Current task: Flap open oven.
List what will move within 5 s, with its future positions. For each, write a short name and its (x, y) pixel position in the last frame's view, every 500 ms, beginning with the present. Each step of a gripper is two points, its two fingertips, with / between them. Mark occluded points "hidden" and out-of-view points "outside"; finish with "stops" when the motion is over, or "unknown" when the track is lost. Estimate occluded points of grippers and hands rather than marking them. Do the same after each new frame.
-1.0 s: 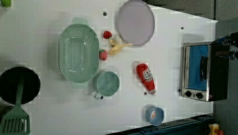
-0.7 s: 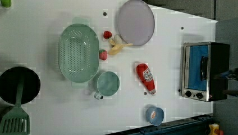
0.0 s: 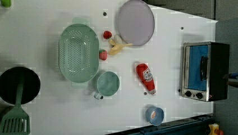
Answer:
blue oven door with black handle: (198, 68) (198, 68) (198, 68) (198, 68) (198, 68) (198, 68) (198, 68) (195, 68) (190, 67) (184, 67) (179, 67)
black robot gripper: (223, 78)/(227, 83) (220, 77)/(222, 80) (226, 73)/(227, 75) (222, 72)/(222, 74) (215, 68)/(215, 70) (206, 69)/(206, 71) (203, 69)/(203, 71) (196, 69)/(197, 71) (188, 68)/(189, 70) (177, 67)/(177, 69) (169, 67)/(169, 69)

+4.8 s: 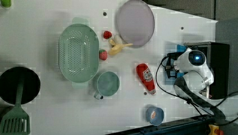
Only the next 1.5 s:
black robot gripper: (169, 67)/(170, 69) (168, 67)/(168, 69) (167, 61)/(167, 64) (166, 57)/(167, 60)

